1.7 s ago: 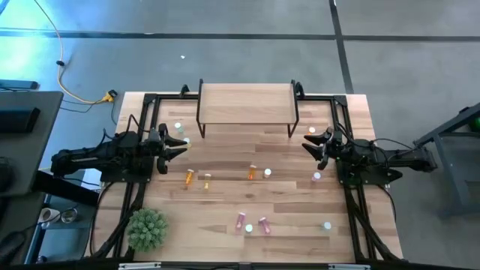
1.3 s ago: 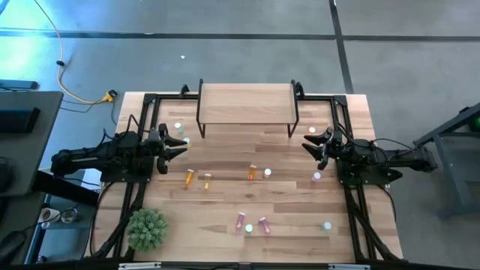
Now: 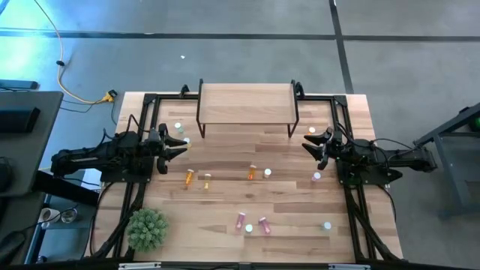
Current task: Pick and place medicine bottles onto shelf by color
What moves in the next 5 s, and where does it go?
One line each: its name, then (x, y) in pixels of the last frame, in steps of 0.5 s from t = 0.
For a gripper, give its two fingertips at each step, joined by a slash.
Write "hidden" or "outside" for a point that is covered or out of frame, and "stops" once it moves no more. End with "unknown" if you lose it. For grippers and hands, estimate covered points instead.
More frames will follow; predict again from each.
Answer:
robot's left gripper: (188, 144)/(188, 150) (188, 144)/(188, 150) (188, 144)/(188, 149) (188, 146)/(188, 151) (188, 147)/(188, 155) (185, 138)/(187, 146) (184, 137)/(187, 145) (177, 134)/(185, 140) (178, 136)/(186, 141) (180, 139)/(188, 145) (182, 139)/(190, 145)

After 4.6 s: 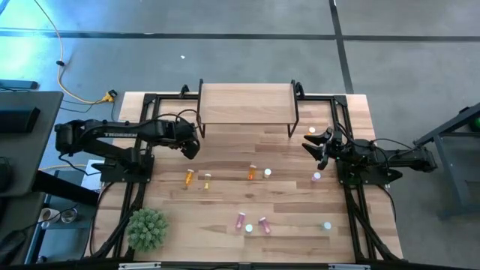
robot's left gripper: (180, 139)/(188, 145) (182, 139)/(190, 145) (183, 139)/(189, 144) (186, 140)/(189, 143) (186, 142)/(189, 146) (180, 133)/(184, 136) (181, 114)/(186, 117) (178, 83)/(183, 86) (177, 50)/(183, 52) (211, 68)/(215, 72) (211, 84)/(215, 88)

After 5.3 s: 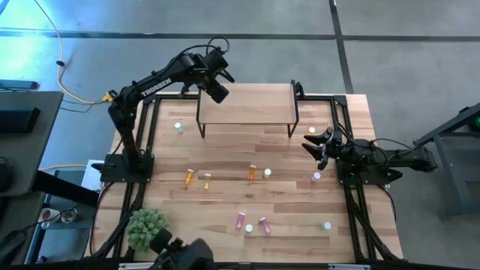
robot's left gripper: (207, 84)/(212, 88) (208, 88)/(212, 91) (207, 89)/(212, 92) (207, 89)/(212, 92) (207, 88)/(214, 93) (210, 79)/(217, 84) (211, 67)/(218, 74) (210, 81)/(216, 89) (212, 108)/(218, 115) (219, 126)/(223, 134) (223, 142)/(227, 149)

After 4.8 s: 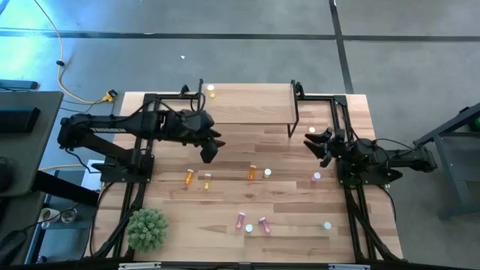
robot's left gripper: (221, 136)/(225, 144) (229, 146)/(231, 154) (229, 146)/(232, 154) stops
robot's right gripper: (303, 141)/(304, 135) (315, 130)/(315, 124) (323, 126)/(324, 120) (313, 148)/(316, 143) (310, 163)/(315, 159) (315, 171)/(322, 168) (315, 176)/(323, 174) (314, 176)/(323, 175) (313, 176)/(322, 174) (314, 176)/(320, 175) (312, 178)/(316, 176)

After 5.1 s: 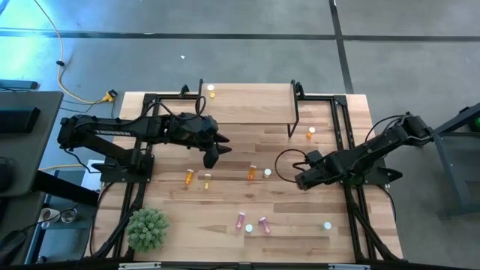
pink medicine bottle: hidden hidden hidden (284, 108) (288, 83) hidden hidden hidden hidden hidden hidden
robot's left gripper: (229, 141)/(231, 149) (227, 127)/(231, 134) (225, 117)/(229, 124) (224, 117)/(227, 125) (222, 119)/(225, 126) stops
robot's right gripper: (309, 177)/(313, 175) (294, 160)/(298, 158) (284, 134)/(288, 132) (283, 109)/(287, 107) (289, 74)/(294, 71) (284, 80)/(287, 77) (279, 91)/(282, 87) (277, 93)/(280, 90) stops

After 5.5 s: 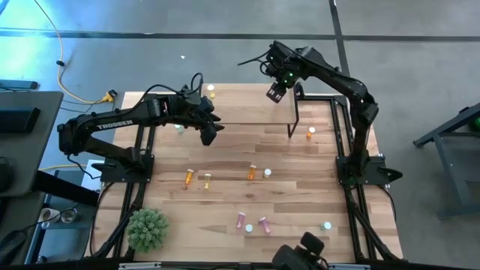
amber medicine bottle: (189, 177) (189, 177) (189, 177) (189, 177) (189, 177) hidden hidden hidden hidden hidden (221, 141)
robot's left gripper: (220, 120)/(223, 128) (216, 124)/(219, 131) (199, 134)/(203, 140) (185, 150)/(191, 156) (178, 167)/(185, 171) (181, 176)/(188, 178) (183, 179)/(191, 182) (183, 181)/(189, 183) (185, 182)/(189, 184) (206, 166)/(209, 168) (222, 141)/(224, 144)
robot's right gripper: (276, 92)/(281, 86) (278, 87)/(283, 81) (273, 93)/(278, 87) (269, 95)/(275, 89) (269, 95)/(274, 89) (266, 92)/(271, 86) (265, 91)/(270, 85) (265, 91)/(270, 85) (262, 97)/(267, 91) (261, 100)/(264, 94) (255, 105)/(258, 98)

